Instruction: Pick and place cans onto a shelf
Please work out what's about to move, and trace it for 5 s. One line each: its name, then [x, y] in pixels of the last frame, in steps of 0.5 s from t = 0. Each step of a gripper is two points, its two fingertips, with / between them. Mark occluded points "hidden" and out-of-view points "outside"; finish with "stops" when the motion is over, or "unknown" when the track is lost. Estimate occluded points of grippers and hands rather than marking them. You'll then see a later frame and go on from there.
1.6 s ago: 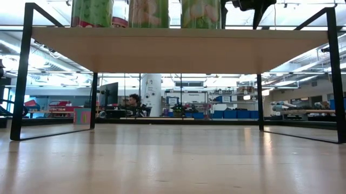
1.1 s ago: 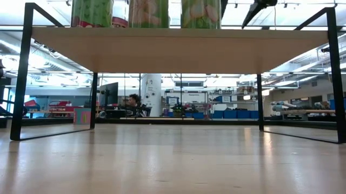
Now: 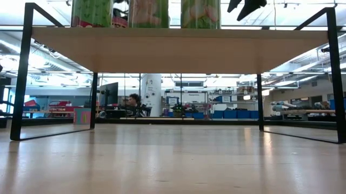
teal and pink can: [83, 116] [83, 116] [82, 116] [79, 116] [77, 116] [73, 115] [66, 115] [59, 115] hidden hidden hidden
left gripper: [103, 40]/[125, 42] [88, 71]/[105, 73] [79, 92]/[93, 95] [79, 98]/[96, 101] [80, 104]/[99, 107] [75, 108]/[95, 110] [61, 107]/[82, 109] [48, 106]/[69, 108] outside outside outside
right gripper: [228, 12]/[238, 20] [227, 11]/[237, 20] [224, 11]/[233, 22] [219, 14]/[227, 26] [214, 17]/[220, 30] [211, 19]/[216, 32] [211, 19]/[216, 32] [211, 19]/[216, 32] outside outside outside

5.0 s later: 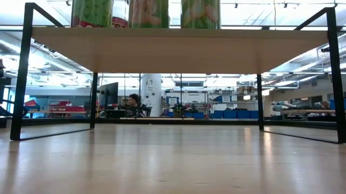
right gripper: outside outside outside outside outside outside outside outside [235, 18]/[256, 1] [241, 12]/[257, 2] [246, 7]/[259, 2]

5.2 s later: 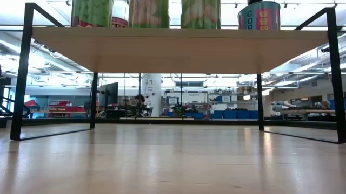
left gripper: outside outside outside [65, 29]/[81, 30] [64, 49]/[71, 50] [63, 59]/[66, 59] [65, 59]/[68, 59] stops
right gripper: [249, 4]/[259, 2] [264, 4]/[273, 4] [271, 11]/[280, 13] [275, 24]/[284, 25] [277, 38]/[283, 38] [279, 50]/[284, 51] [284, 63]/[288, 63] [285, 66]/[289, 66] stops

